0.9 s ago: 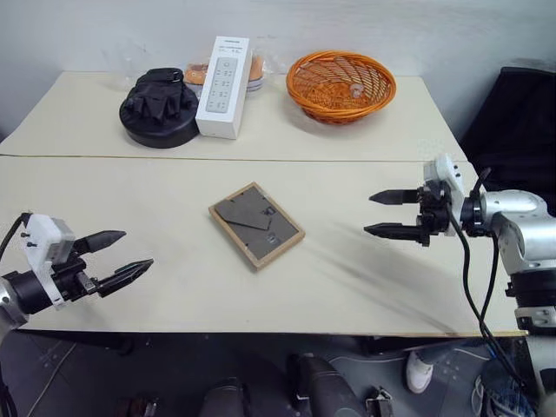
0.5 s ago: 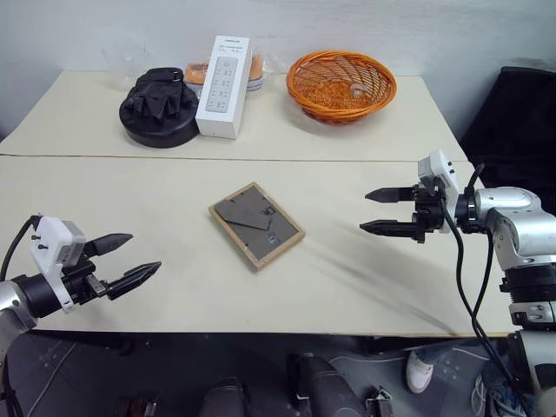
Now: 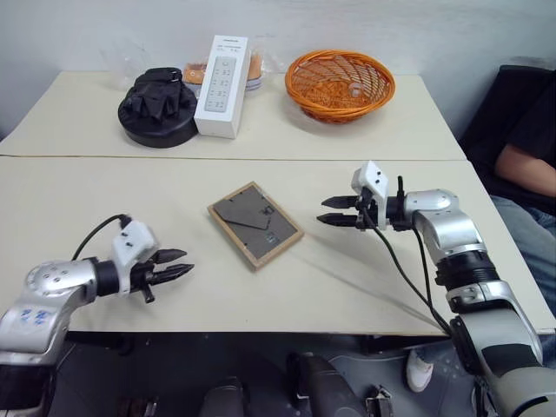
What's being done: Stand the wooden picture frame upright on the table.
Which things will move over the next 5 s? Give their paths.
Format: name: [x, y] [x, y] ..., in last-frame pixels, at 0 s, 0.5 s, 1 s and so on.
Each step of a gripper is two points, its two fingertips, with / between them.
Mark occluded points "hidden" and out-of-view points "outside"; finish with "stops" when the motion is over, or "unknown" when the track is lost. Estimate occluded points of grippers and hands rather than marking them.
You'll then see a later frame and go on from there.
wooden picture frame: [257, 225] [256, 222] [255, 222] [257, 221] [250, 215] [254, 203] [265, 198] [269, 197] [270, 194] [268, 190] [265, 203]
left gripper: [187, 253]/[195, 265] [221, 224]/[223, 227] [216, 235]/[220, 238] [233, 244]/[239, 239] [242, 245]/[251, 238] [254, 242]/[262, 237] [261, 246]/[268, 243] [263, 248]/[269, 245] [263, 245]/[270, 242] [262, 242]/[269, 238] [209, 193]/[221, 200]
right gripper: [321, 203]/[316, 217] [292, 217]/[291, 221] [294, 230]/[293, 233] [293, 234]/[292, 237] [298, 236]/[298, 242] [296, 192]/[287, 213] [279, 169]/[261, 203] [278, 177]/[261, 209] [283, 167]/[276, 185] [285, 154]/[286, 161] [277, 168]/[281, 173]

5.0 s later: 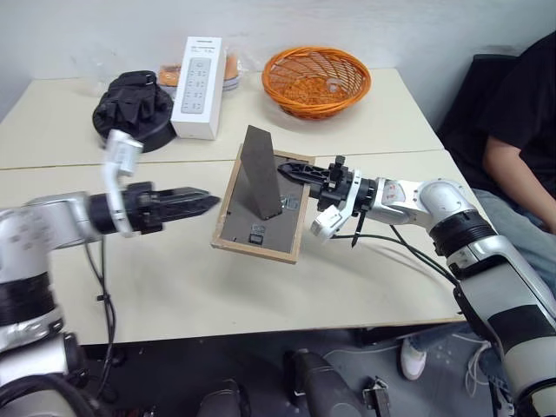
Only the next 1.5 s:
wooden picture frame: [265, 203] [270, 159] [273, 211] [282, 217]
left gripper: [209, 193]/[221, 200] [175, 200]/[202, 233] [184, 204]/[207, 238] [195, 205]/[214, 242]
right gripper: [277, 168]/[281, 173] [280, 188]/[270, 202] [278, 233]/[268, 246] [331, 238]/[325, 269]

